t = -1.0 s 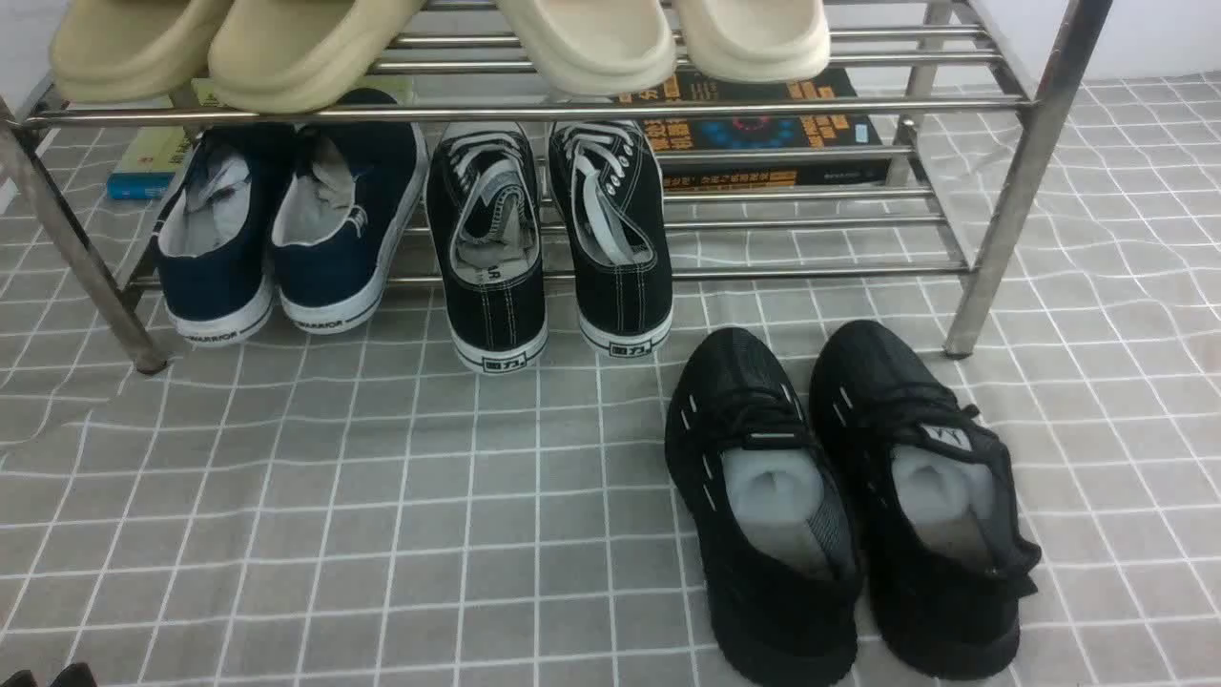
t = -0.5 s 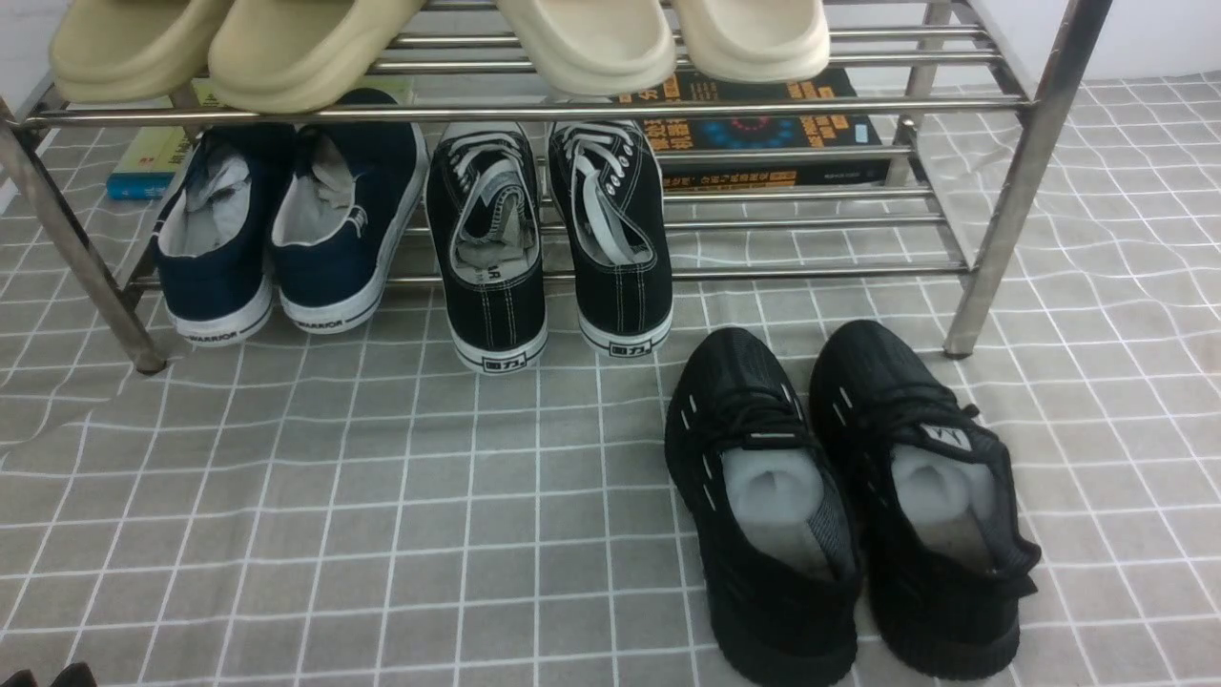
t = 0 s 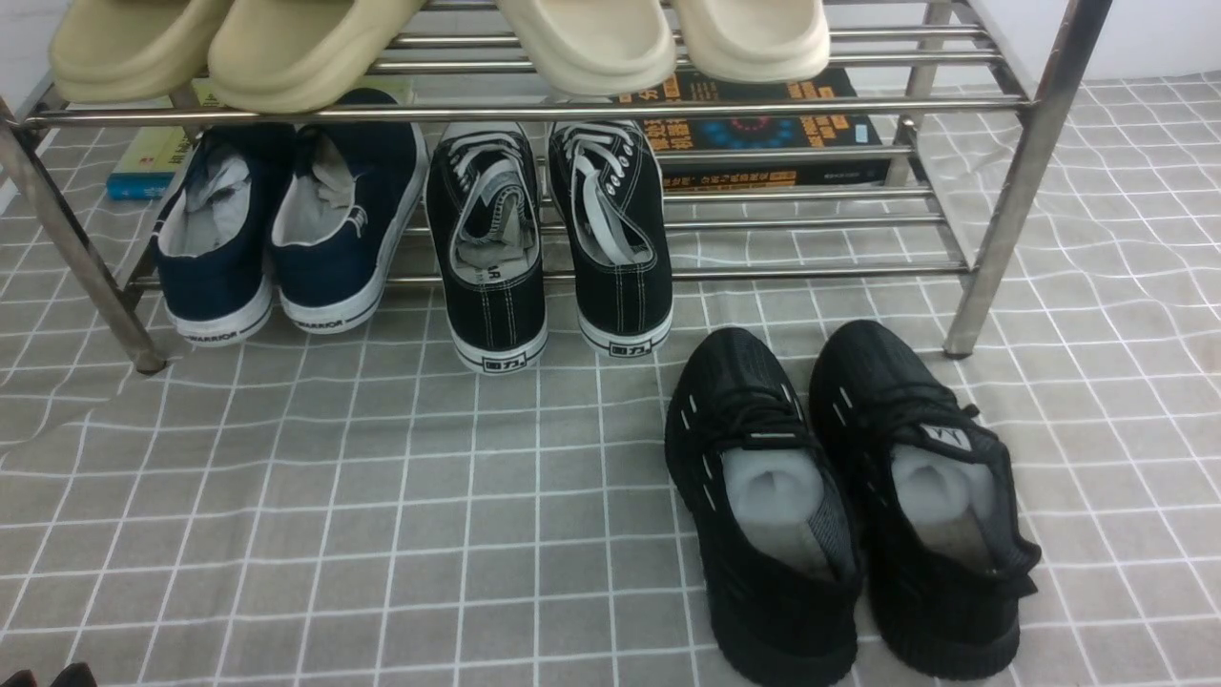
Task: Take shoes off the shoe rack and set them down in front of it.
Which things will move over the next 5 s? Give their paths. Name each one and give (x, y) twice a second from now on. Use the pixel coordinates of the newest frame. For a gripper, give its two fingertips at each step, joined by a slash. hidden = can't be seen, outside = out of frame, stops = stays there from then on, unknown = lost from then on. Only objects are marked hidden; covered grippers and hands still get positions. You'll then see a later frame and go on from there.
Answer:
navy slip-on shoe: (227, 223) (227, 223) (227, 223) (227, 223) (227, 223) (228, 225) (206, 277) (149, 401) (125, 526) stops
robot's left gripper: outside (98, 666)/(116, 639) (74, 612)/(65, 582) (88, 576)/(95, 568) (83, 343)/(130, 265) (145, 298)/(176, 226) (165, 294)/(171, 282) (22, 384)/(30, 377) (8, 589)/(17, 583) outside/(33, 489) (175, 290)/(235, 237)

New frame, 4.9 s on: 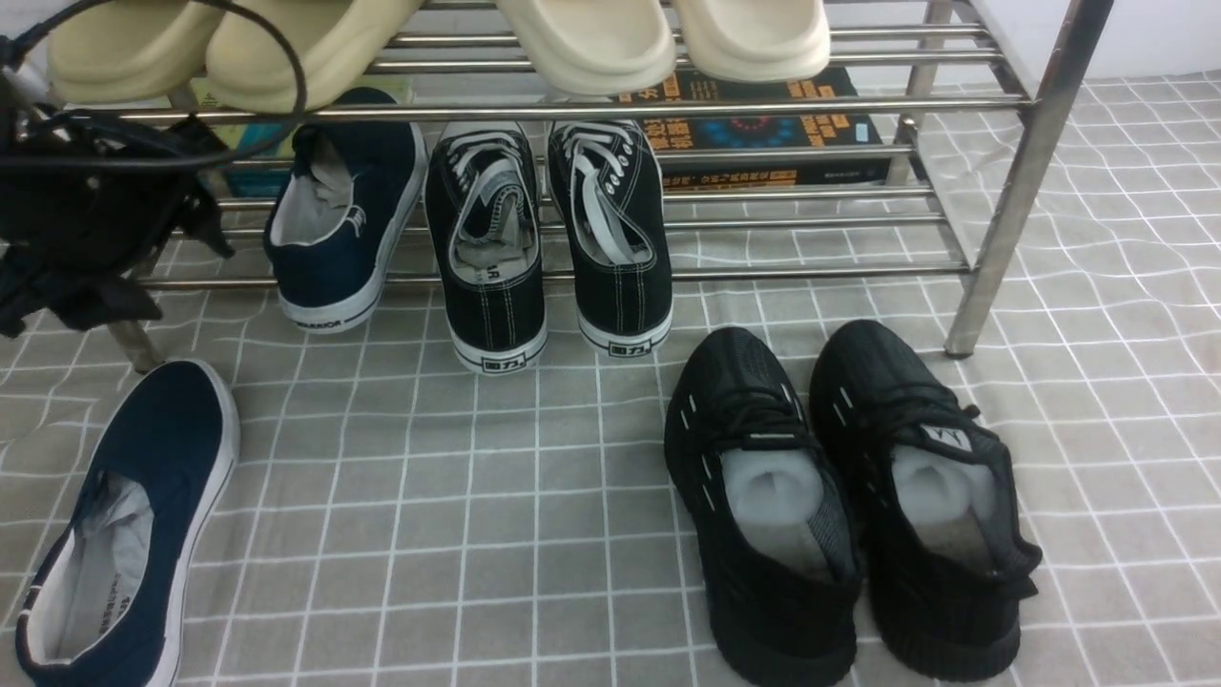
navy slip-on shoe: (347, 210) (347, 210) (322, 233) (277, 436) (272, 516) (284, 523) stops
robot's left gripper: (147, 301)/(213, 247) (238, 285)/(288, 234) (273, 315)/(278, 311) (153, 513)/(159, 509) (164, 605)/(171, 601) (121, 543)/(187, 510) (54, 575)/(54, 575) outside (13, 614)/(18, 614) (45, 685)/(53, 684) outside

